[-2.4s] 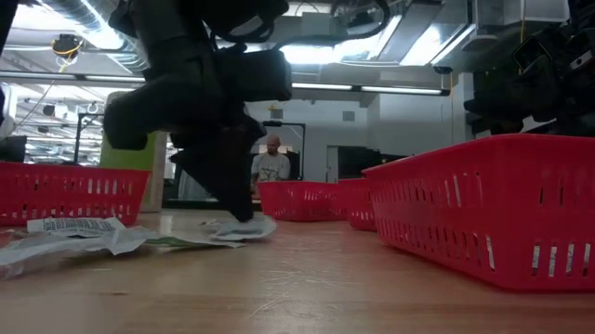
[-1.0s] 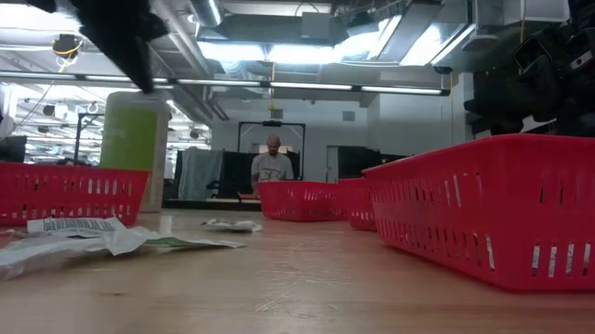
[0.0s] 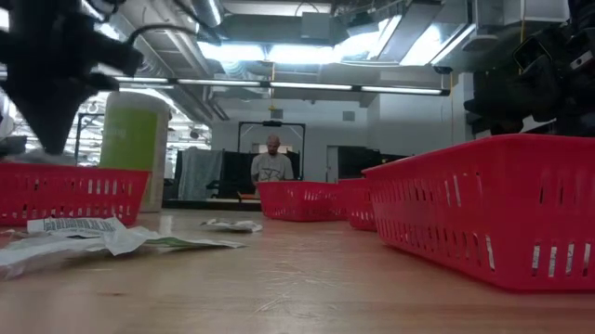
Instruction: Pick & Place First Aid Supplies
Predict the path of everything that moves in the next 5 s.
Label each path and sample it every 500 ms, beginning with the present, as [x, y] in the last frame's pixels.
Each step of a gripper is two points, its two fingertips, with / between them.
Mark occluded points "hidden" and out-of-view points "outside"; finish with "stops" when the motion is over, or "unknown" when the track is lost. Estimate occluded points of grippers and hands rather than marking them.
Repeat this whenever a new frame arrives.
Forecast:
pinkish bandage packet: hidden hidden hidden hidden hidden hidden hidden hidden hidden [104, 162] [83, 155]
robot's left gripper: [54, 151]/[54, 151] [63, 173]/[61, 174] [97, 166]/[87, 170] [137, 161]/[129, 164] [128, 169]/[122, 170] [133, 168]/[126, 169] [122, 183]/[99, 184] [118, 201]/[98, 204] [94, 204]/[94, 204] [126, 156]/[126, 156] [80, 160]/[80, 160]

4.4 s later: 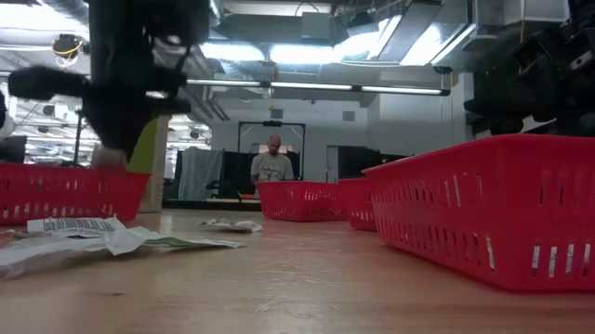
pinkish bandage packet: [109, 163] [83, 155] hidden hidden hidden hidden hidden hidden hidden [191, 16] [295, 25]
robot's left gripper: [119, 168]/[119, 168] [92, 158]/[92, 158] [40, 187]/[38, 187] [86, 187]/[63, 189] [92, 203]/[73, 204] [90, 214]/[82, 215] [120, 171]/[119, 171] outside outside outside [303, 26]/[303, 26]

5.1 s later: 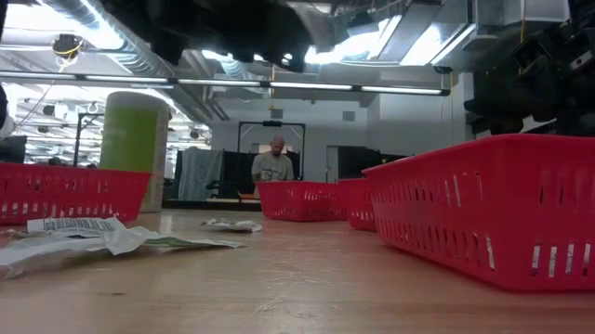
pinkish bandage packet: [321, 28] [407, 101] [437, 124] hidden hidden hidden hidden hidden hidden hidden hidden
red plastic basket: [69, 195] [69, 195] [69, 195] [69, 195] [69, 195] [69, 195] [69, 195] [69, 195] [72, 195] [84, 194] [128, 175]
robot's left gripper: [320, 26]/[320, 26] [421, 119]/[421, 119] [439, 105]/[434, 108] [416, 101]/[408, 106] [312, 139]/[301, 138] [252, 137]/[243, 138] [142, 114]/[131, 111] [89, 128]/[78, 124] [22, 178]/[8, 176] [25, 188]/[23, 188] [53, 182]/[53, 182]

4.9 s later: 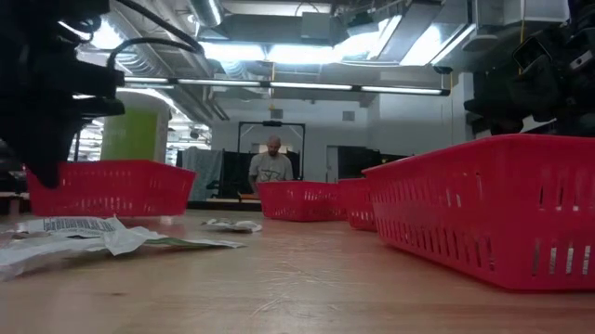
red plastic basket: [111, 188] [176, 137] [213, 167] [212, 173] [185, 178] [132, 185] [138, 196] stops
robot's left gripper: [52, 184]/[52, 184] [117, 150]/[117, 150] [164, 175]/[164, 175] [170, 172]/[169, 172] [129, 179]/[129, 179] [93, 178]/[92, 178] [111, 178]/[104, 178] [210, 106]/[201, 103] [250, 172]/[242, 175] [234, 235]/[226, 242] [224, 245]/[224, 245]

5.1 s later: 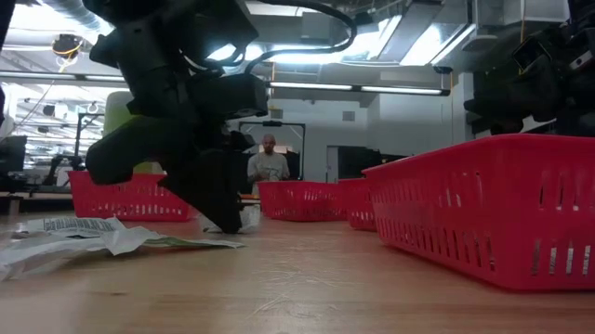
small crinkled white packet: [231, 219] [239, 161] [247, 103] [228, 113] [202, 132] [176, 148] [160, 158] hidden hidden hidden hidden
white and green packet: [171, 240] [171, 240] [171, 240] [171, 240] [171, 240] [171, 240] [171, 240] [171, 240] [171, 240] [178, 242] [198, 227]
long white packet: [63, 249] [63, 249] [63, 249] [63, 249] [63, 249] [63, 249] [63, 249] [63, 249] [63, 249] [67, 250] [75, 250]
robot's left gripper: [229, 235]/[229, 235] [256, 161]/[256, 161] [260, 96]/[260, 96] [240, 109]/[240, 109] [169, 151]/[169, 151] [167, 149]/[167, 151] [180, 149]/[179, 153] [196, 106]/[181, 100] [199, 156]/[178, 153] [226, 238]/[209, 240] [236, 247]/[227, 249]

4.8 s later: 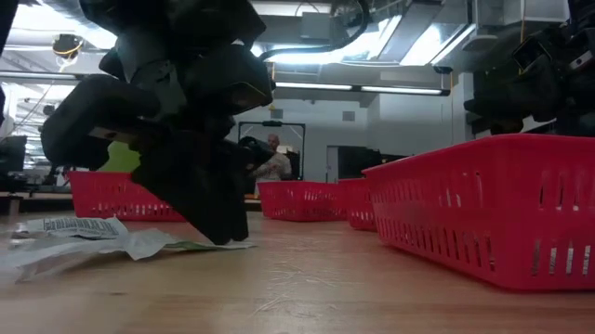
white and green packet: [186, 244] [215, 201] [245, 158] [274, 115] [293, 81] [332, 37] [380, 65] [402, 129] hidden hidden hidden
long white packet: [71, 250] [82, 248] [94, 246] [106, 244] stops
robot's left gripper: [235, 247]/[219, 250] [236, 246]/[236, 246] [263, 183]/[263, 183] [289, 104]/[289, 104] [297, 68]/[297, 68] [331, 26]/[331, 26] [371, 49]/[371, 49] [405, 133]/[405, 133] [393, 140]/[395, 146] [379, 77]/[380, 83] [308, 74]/[303, 78]

